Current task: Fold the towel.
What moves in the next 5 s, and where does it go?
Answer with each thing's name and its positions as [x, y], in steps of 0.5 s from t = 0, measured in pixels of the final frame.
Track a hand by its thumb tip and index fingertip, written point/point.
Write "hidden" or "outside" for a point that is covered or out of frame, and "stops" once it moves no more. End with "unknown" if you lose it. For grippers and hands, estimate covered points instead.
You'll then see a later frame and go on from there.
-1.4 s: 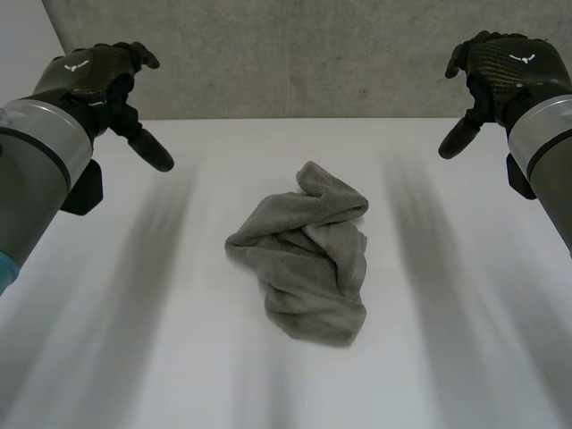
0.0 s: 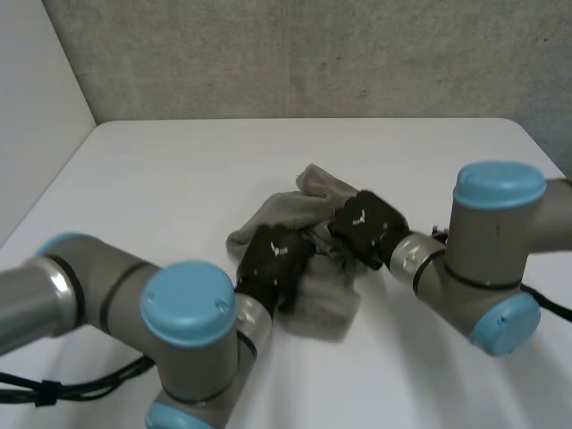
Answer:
gray towel: [304, 253] [295, 165] [284, 174] [278, 213] [280, 238] stops
left robot hand: [295, 288]/[311, 250] [163, 121]/[167, 89] [141, 61]/[146, 29] [163, 162]/[169, 136] [166, 238]/[186, 183] [197, 269]/[220, 197] [236, 268]/[252, 212] [212, 258]/[225, 209] [222, 254]/[232, 198] [244, 262]/[255, 220] [220, 262]/[229, 226]
right robot hand: [350, 254]/[333, 232] [474, 79]/[464, 52] [433, 72]/[417, 45] [404, 172]/[388, 148] [415, 252]/[383, 202] [426, 296]/[383, 235] [416, 305]/[378, 256] [409, 291]/[384, 256] [409, 291]/[388, 259] [409, 294]/[389, 264] [408, 297]/[388, 267]

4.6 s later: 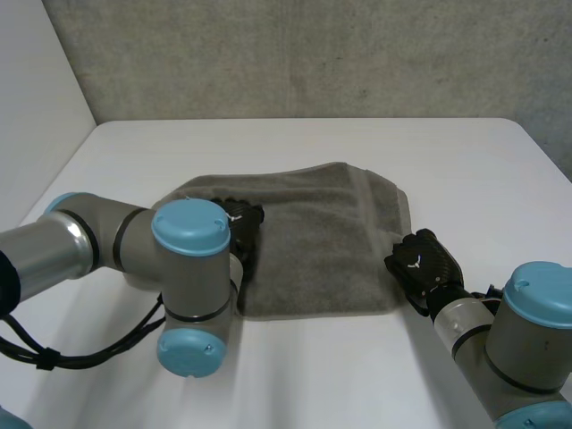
gray towel: [282, 241] [282, 241] [282, 242] [282, 242] [282, 240] [285, 218] [283, 140] [276, 99] [284, 180] [289, 207] [293, 220]
left robot hand: [248, 264]/[260, 226] [213, 262]/[222, 226] [196, 284]/[206, 245] [215, 288]/[224, 250] [208, 267]/[214, 232] [141, 197]/[147, 162] [64, 127]/[77, 97] outside [119, 223]/[128, 198] [126, 215]/[134, 177] [134, 204]/[142, 151]
right robot hand: [408, 295]/[389, 265] [408, 298]/[388, 267] [409, 296]/[390, 266] [410, 295]/[391, 265] [416, 282]/[397, 252] [467, 205]/[445, 175] [531, 116]/[506, 86] outside [470, 204]/[450, 175] [469, 212]/[448, 174] [468, 222]/[446, 173]

